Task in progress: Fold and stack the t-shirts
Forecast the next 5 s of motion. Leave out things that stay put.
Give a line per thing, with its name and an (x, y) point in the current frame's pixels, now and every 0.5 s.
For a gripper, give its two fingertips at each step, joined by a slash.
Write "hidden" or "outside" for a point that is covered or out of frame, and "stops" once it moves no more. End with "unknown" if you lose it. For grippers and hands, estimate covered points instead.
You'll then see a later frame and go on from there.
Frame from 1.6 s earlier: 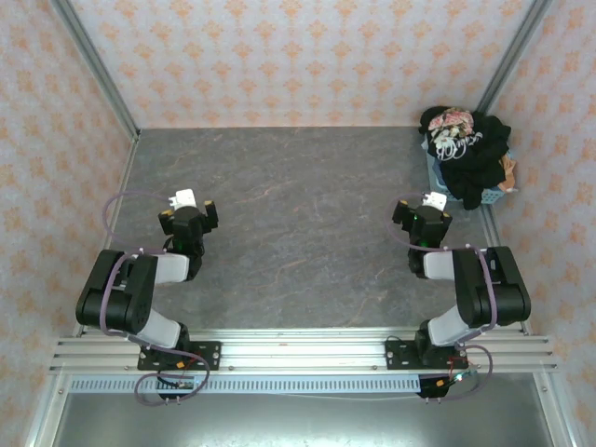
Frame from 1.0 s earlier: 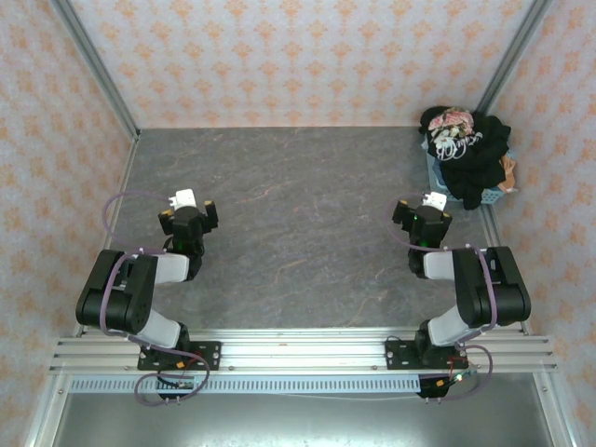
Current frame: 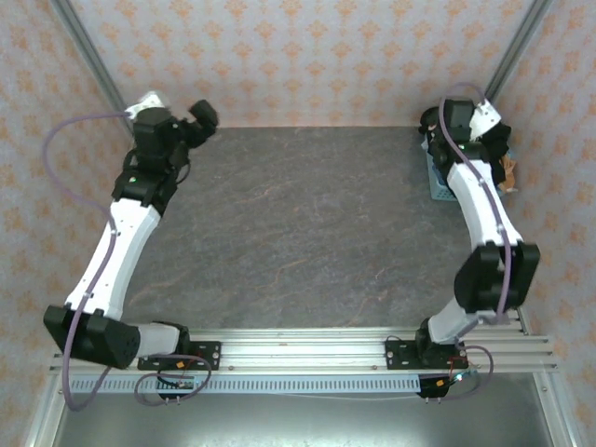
black t-shirt with floral print: (468, 152) (439, 149) (411, 145) (386, 142) (346, 168) (305, 193) (286, 204) (281, 205) (275, 206) (269, 208) (269, 206)
robot's left gripper: (175, 128)/(204, 107) (232, 157)/(259, 143) (226, 163)/(251, 151) (208, 172)/(235, 159) (204, 193)/(234, 180) (269, 226)/(299, 222) (304, 228)/(318, 227) (267, 237)/(267, 237) (231, 246)/(232, 246) (215, 248)/(215, 248) (199, 244)/(199, 244)
robot's right gripper: (449, 116)/(472, 144) (455, 143)/(467, 161) (463, 120)/(463, 120) (384, 88)/(384, 88) (270, 172)/(291, 179) (359, 173)/(377, 183) (360, 184)/(378, 193) (360, 183)/(376, 192) (348, 194)/(364, 202) (347, 186)/(363, 194) (360, 194)/(360, 194)

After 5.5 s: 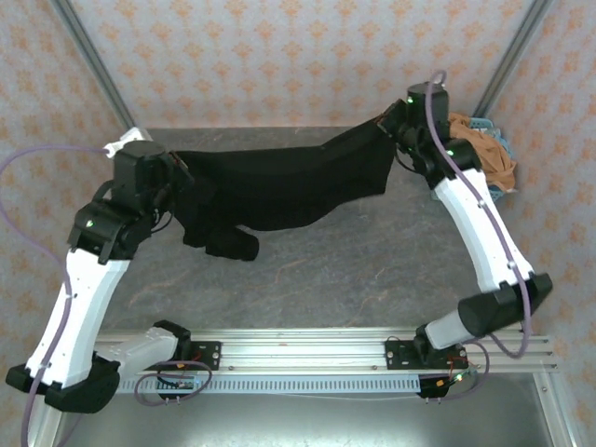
black t-shirt with floral print: (279, 186) (279, 179) (291, 189) (292, 218) (289, 219) (292, 219) (293, 219) (294, 218) (295, 206) (279, 168) (247, 181)
robot's left gripper: (174, 163)/(174, 163) (112, 120)/(112, 120) (183, 47)/(190, 40) (208, 187)/(233, 174) (178, 254)/(196, 243) (174, 297)/(197, 278) (200, 270)/(207, 263) (200, 265)/(200, 265) (198, 227)/(198, 227) (148, 123)/(148, 123) (90, 98)/(90, 98)
robot's right gripper: (389, 113)/(389, 113) (457, 101)/(457, 101) (430, 63)/(432, 65) (374, 141)/(391, 154) (377, 237)/(389, 246) (381, 269)/(398, 285) (383, 275)/(399, 295) (383, 281)/(397, 300) (385, 235)/(385, 235) (402, 130)/(402, 130) (408, 123)/(408, 123)

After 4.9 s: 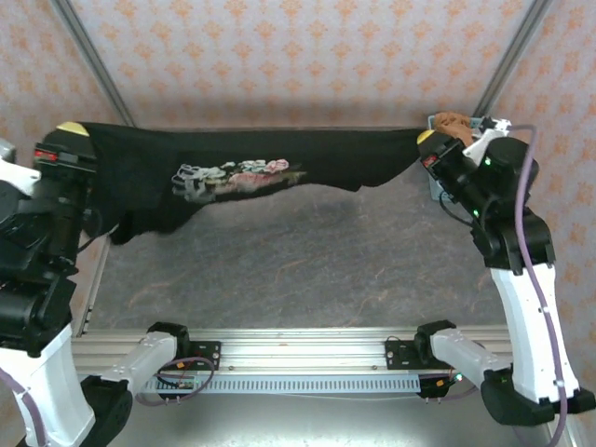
black t-shirt with floral print: (242, 170) (261, 210) (284, 76) (288, 176) (303, 232) (304, 236) (302, 222) (301, 207) (299, 201) (299, 216) (300, 217)
robot's left gripper: (76, 125)/(76, 125) (151, 75)/(151, 75) (127, 2)/(127, 2) (199, 180)/(199, 180) (214, 283)/(214, 283) (216, 286)/(216, 286) (229, 260)/(229, 260) (230, 206)/(230, 206) (219, 255)/(219, 255) (200, 300)/(215, 284) (198, 322)/(213, 309)
robot's right gripper: (422, 136)/(422, 136) (377, 120)/(377, 120) (436, 18)/(436, 18) (413, 157)/(413, 157) (415, 267)/(415, 267) (419, 283)/(419, 283) (411, 262)/(411, 262) (395, 205)/(395, 205) (410, 236)/(410, 236) (420, 260)/(420, 260) (422, 261)/(429, 266)

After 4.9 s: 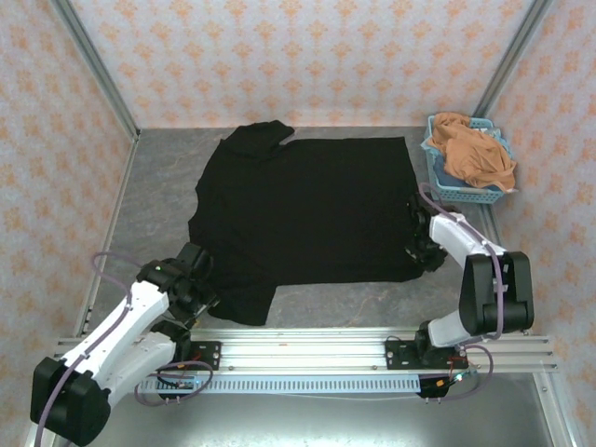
black t-shirt with floral print: (300, 217) (300, 217) (300, 217) (300, 217) (302, 218) (305, 215) (305, 205) (305, 198) (305, 196) stops
robot's left gripper: (197, 319)/(212, 305) (214, 314)/(224, 305) (217, 301)/(217, 301) (215, 313)/(215, 313) (209, 305)/(209, 305) (223, 250)/(223, 250) (231, 206)/(231, 206) (212, 194)/(212, 194) (205, 182)/(205, 182) (203, 170)/(203, 170) (211, 161)/(211, 161)
robot's right gripper: (422, 262)/(427, 266) (425, 270)/(435, 279) (428, 276)/(438, 288) (423, 275)/(428, 282) (428, 278)/(428, 278) (427, 280)/(427, 280) (429, 251)/(429, 251) (430, 236)/(430, 236) (425, 226)/(425, 226) (423, 216)/(423, 216) (420, 211)/(420, 211)

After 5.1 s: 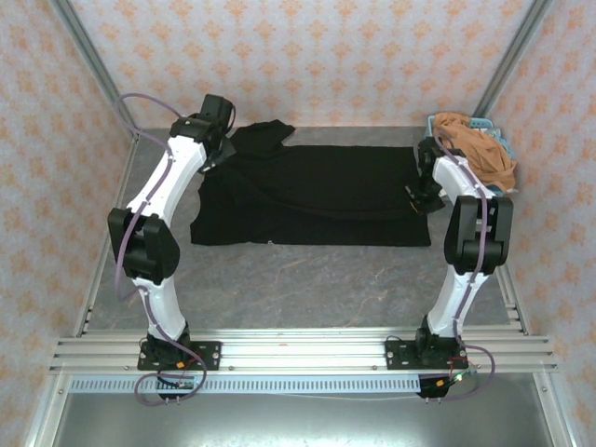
black t-shirt with floral print: (305, 193) (305, 193) (305, 193) (305, 193) (304, 196) (298, 222) (291, 235) stops
robot's left gripper: (212, 158)/(212, 158) (198, 172)/(218, 161) (188, 254)/(203, 238) (196, 242)/(200, 237) (189, 232)/(189, 232) (176, 272)/(176, 272) (164, 264)/(179, 247) (211, 259)/(221, 243) (223, 246)/(224, 244) (241, 216)/(241, 216) (261, 208)/(261, 208)
robot's right gripper: (418, 209)/(418, 209) (416, 192)/(429, 208) (419, 240)/(433, 259) (418, 242)/(428, 255) (425, 246)/(425, 246) (425, 285)/(425, 285) (424, 261)/(437, 277) (387, 238)/(400, 255) (372, 232)/(385, 249) (370, 223)/(381, 241) (371, 223)/(382, 241)

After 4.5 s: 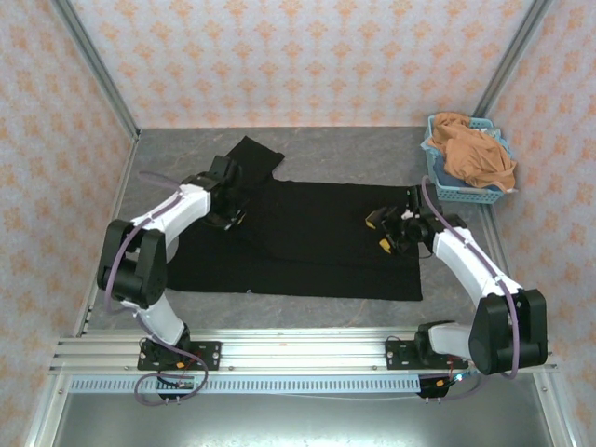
black t-shirt with floral print: (291, 235) (291, 235) (291, 235) (291, 235) (291, 235) (291, 235) (291, 235) (283, 237) (264, 242) stops
robot's left gripper: (239, 217)/(239, 217) (260, 208)/(260, 208) (256, 205)/(275, 201) (275, 249)/(291, 240) (286, 249)/(300, 242) (287, 250)/(296, 246) (217, 239)/(223, 234) (193, 262)/(198, 257) (170, 273)/(175, 265) (188, 171)/(203, 159) (196, 151)/(211, 141)
robot's right gripper: (370, 224)/(381, 241) (371, 223)/(382, 240) (376, 235)/(388, 255) (379, 247)/(389, 270) (382, 234)/(391, 255) (391, 226)/(397, 242) (384, 242)/(390, 249) (382, 267)/(388, 272) (356, 267)/(366, 274) (343, 183)/(358, 194) (348, 155)/(361, 167)

